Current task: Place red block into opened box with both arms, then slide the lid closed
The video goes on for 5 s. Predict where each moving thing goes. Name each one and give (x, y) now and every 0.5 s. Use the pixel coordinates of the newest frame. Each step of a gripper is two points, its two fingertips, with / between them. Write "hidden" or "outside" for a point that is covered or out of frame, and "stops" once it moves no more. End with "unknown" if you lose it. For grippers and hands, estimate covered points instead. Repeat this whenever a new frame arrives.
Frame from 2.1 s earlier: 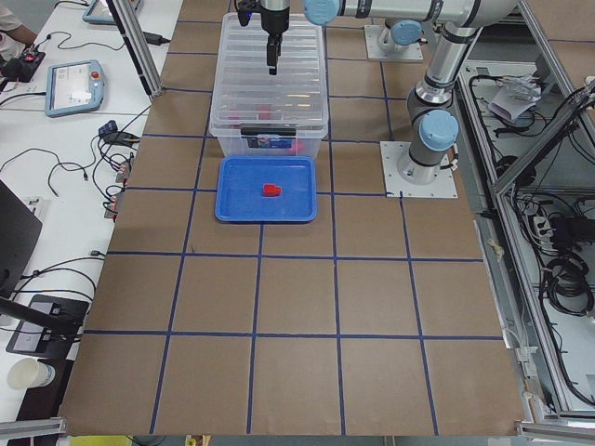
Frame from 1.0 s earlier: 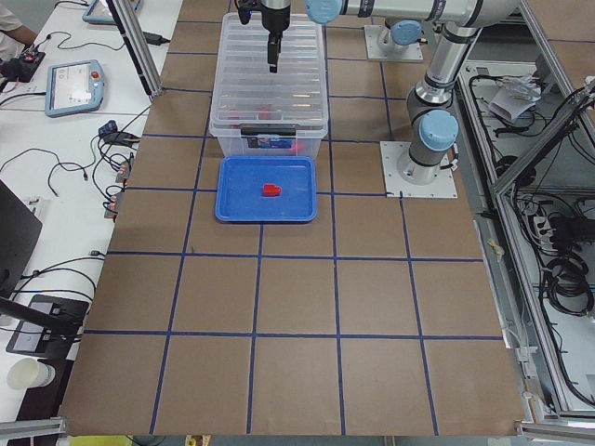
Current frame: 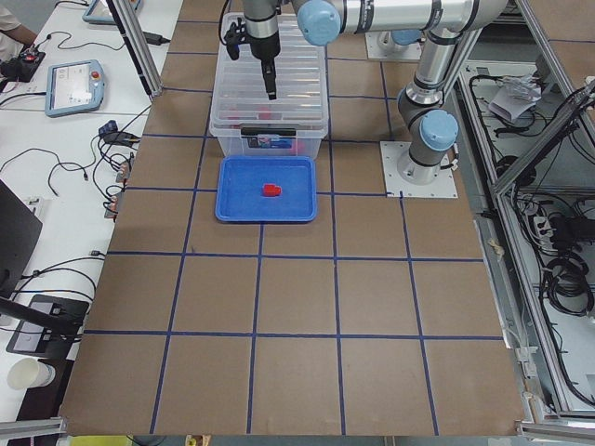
red block: (271, 190) (271, 190) (271, 190) (271, 190) (271, 190) (271, 190) (271, 190) (267, 185) (252, 143) (255, 133) (260, 126)
clear ribbed plastic lid: (271, 69) (271, 68) (271, 68) (271, 63) (271, 53) (271, 45) (272, 38) (272, 33) stops
left gripper: (272, 99)/(271, 92) (265, 149)/(264, 141) (258, 196)/(258, 187) (261, 205)/(261, 196) (261, 201)/(262, 192) (263, 198)/(264, 189) (267, 199)/(267, 189) (264, 189)/(264, 183) (248, 148)/(248, 142) (252, 138)/(252, 132) (258, 131)/(258, 124)
right gripper: outside outside (277, 20)/(277, 16) (278, 18)/(278, 13) (279, 10)/(279, 6) (279, 5)/(279, 1) outside outside outside outside outside

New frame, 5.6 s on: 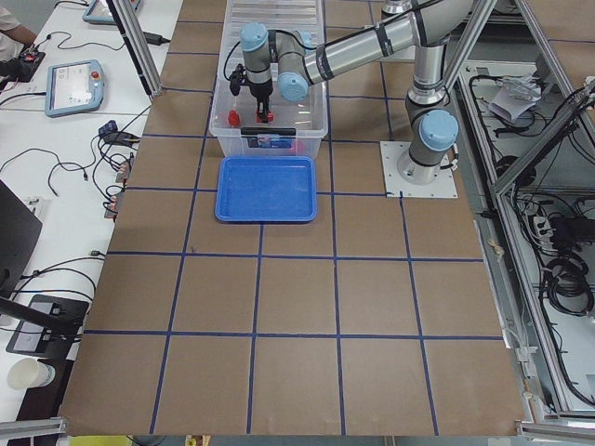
clear ribbed plastic lid: (273, 30) (273, 30) (273, 30) (273, 30) (273, 30) (273, 30) (273, 30) (273, 30) (273, 32) (272, 37) (272, 43)
left gripper: (264, 122)/(264, 115) (267, 130)/(267, 123) (268, 135)/(268, 127) (269, 137)/(269, 129) (262, 128)/(263, 120) (265, 109)/(265, 101) (269, 91)/(269, 83) (273, 72)/(273, 64) (275, 63)/(275, 56) stops

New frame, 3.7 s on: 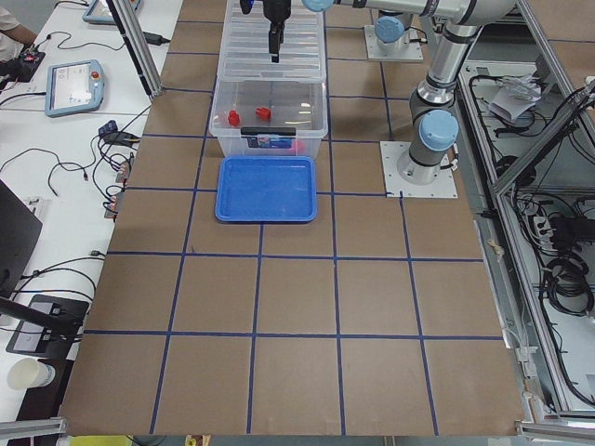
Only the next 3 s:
clear ribbed plastic lid: (273, 30) (273, 35) (272, 40) (271, 45) (271, 57) (271, 66) (271, 69)

